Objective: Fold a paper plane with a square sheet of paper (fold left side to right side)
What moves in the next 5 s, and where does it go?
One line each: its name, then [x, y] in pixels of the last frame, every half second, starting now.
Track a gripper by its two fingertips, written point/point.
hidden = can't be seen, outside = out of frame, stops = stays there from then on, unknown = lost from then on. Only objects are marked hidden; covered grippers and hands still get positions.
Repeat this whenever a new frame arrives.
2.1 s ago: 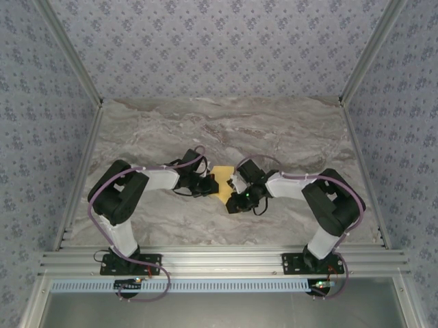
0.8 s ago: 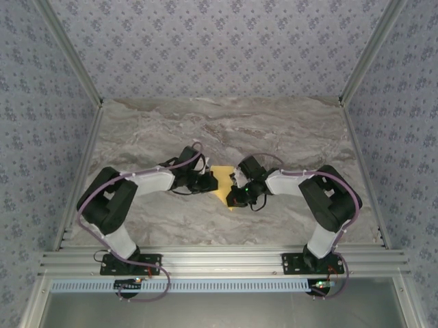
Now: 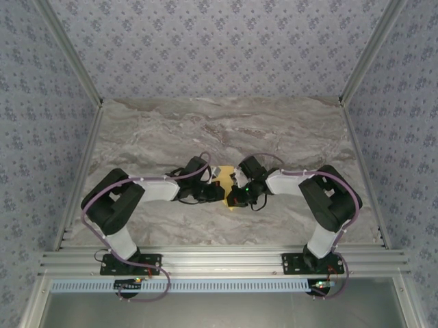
robot's left gripper: [225, 198]/[225, 198] [225, 199]/[225, 199] [221, 196]/[221, 196] [209, 185]/[209, 185] [194, 176]/[195, 176] [199, 188]/[203, 186] [203, 189]/[211, 185] [205, 189]/[213, 185] [206, 189]/[214, 184] [208, 189]/[214, 185] [210, 189]/[217, 185]
robot's right gripper: [228, 206]/[228, 206] [228, 206]/[228, 206] [229, 206]/[229, 206] [228, 205]/[228, 205] [228, 206]/[228, 206] [229, 206]/[229, 206] [230, 194]/[237, 193] [230, 192]/[232, 191] [232, 190]/[232, 190] stops

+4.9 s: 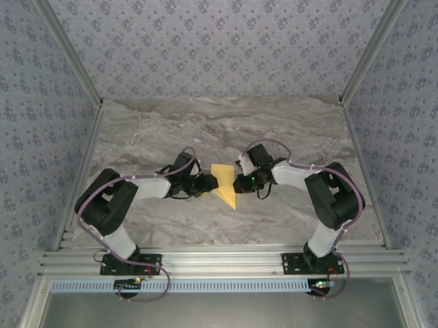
robot's left gripper: [210, 189]/[217, 186] [210, 185]/[217, 181] [216, 184]/[219, 182] [218, 182]/[220, 181] [219, 181]/[221, 180] [219, 181]/[220, 180] [219, 180]/[221, 179] [210, 181]/[218, 176] [208, 182]/[213, 179] [215, 188]/[218, 187] [218, 186]/[222, 184]
robot's right gripper: [234, 190]/[235, 190] [234, 190]/[235, 190] [234, 190]/[235, 190] [237, 182]/[245, 178] [224, 199]/[232, 193] [223, 201]/[230, 195] [226, 198]/[229, 196] [225, 196]/[226, 196] [228, 200]/[228, 200] [231, 200]/[231, 200] [232, 200]/[232, 200]

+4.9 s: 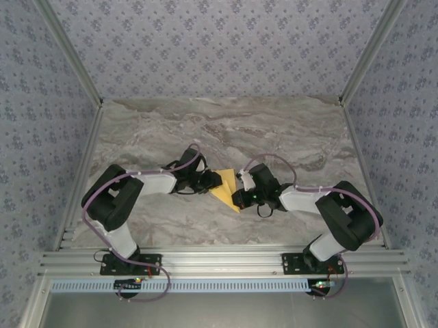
robot's left gripper: [218, 186]/[222, 184] [220, 186]/[224, 183] [220, 187]/[225, 184] [220, 187]/[225, 184] [220, 187]/[225, 184] [220, 187]/[225, 184] [220, 187]/[225, 184] [220, 187]/[225, 184] [220, 184]/[225, 181] [229, 178]/[232, 177] [227, 184]/[230, 183]
robot's right gripper: [232, 200]/[232, 200] [232, 200]/[233, 200] [232, 201]/[233, 200] [227, 186]/[233, 186] [228, 187]/[233, 188] [230, 188]/[230, 188] [234, 189]/[234, 189] stops

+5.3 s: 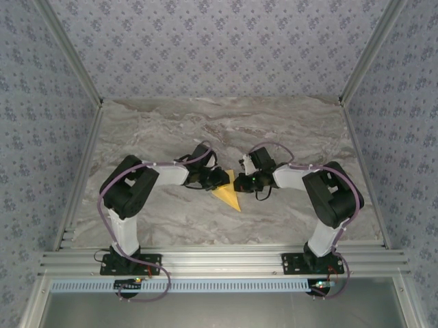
robot's right gripper: [234, 189]/[234, 189] [234, 180]/[238, 181] [228, 199]/[230, 199] [230, 205]/[233, 205] [231, 207]/[234, 207] [231, 208]/[234, 208] [233, 212]/[236, 212] [237, 216]/[240, 216] [232, 207]/[233, 207] [235, 209]/[236, 209] [239, 211]/[239, 211]

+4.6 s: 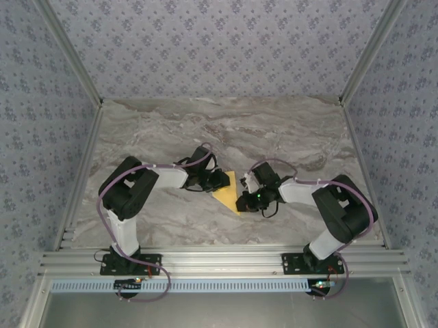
robot's left gripper: [226, 186]/[229, 185] [226, 186]/[229, 185] [226, 186]/[229, 185] [225, 187]/[228, 185] [234, 193]/[234, 193] [232, 198]/[233, 197] [228, 192]/[229, 192] [220, 179]/[221, 179] [211, 168]/[212, 167] [192, 161]/[198, 158] [210, 182]/[217, 179]
robot's right gripper: [236, 211]/[237, 211] [236, 205]/[237, 205] [233, 203]/[234, 203] [236, 206]/[236, 206] [236, 206]/[236, 206] [236, 206]/[236, 206] [236, 207]/[236, 207] [234, 203]/[234, 203] [233, 203]/[233, 203] [230, 198]/[235, 197] [238, 189]/[249, 187]

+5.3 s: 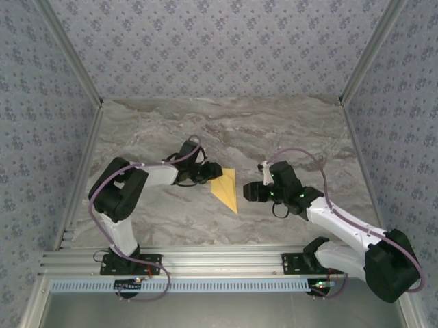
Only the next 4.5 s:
yellow paper sheet: [224, 186] [226, 176] [228, 166] [231, 158] [234, 160] hidden hidden [232, 191] stops
robot's left gripper: [216, 177]/[222, 174] [222, 174]/[225, 172] [228, 150]/[228, 150] [230, 142]/[230, 142] [224, 146]/[228, 143] [177, 154]/[189, 151] [161, 167]/[175, 163] [162, 170]/[177, 165] [193, 184]/[205, 179] [215, 185]/[226, 181]
robot's right gripper: [244, 190]/[255, 188] [245, 189]/[258, 189] [239, 182]/[249, 185] [232, 175]/[236, 178] [234, 175]/[234, 175] [246, 179]/[247, 179] [243, 188]/[243, 187] [230, 213]/[237, 198] [229, 197]/[250, 183] [245, 185]/[265, 183]

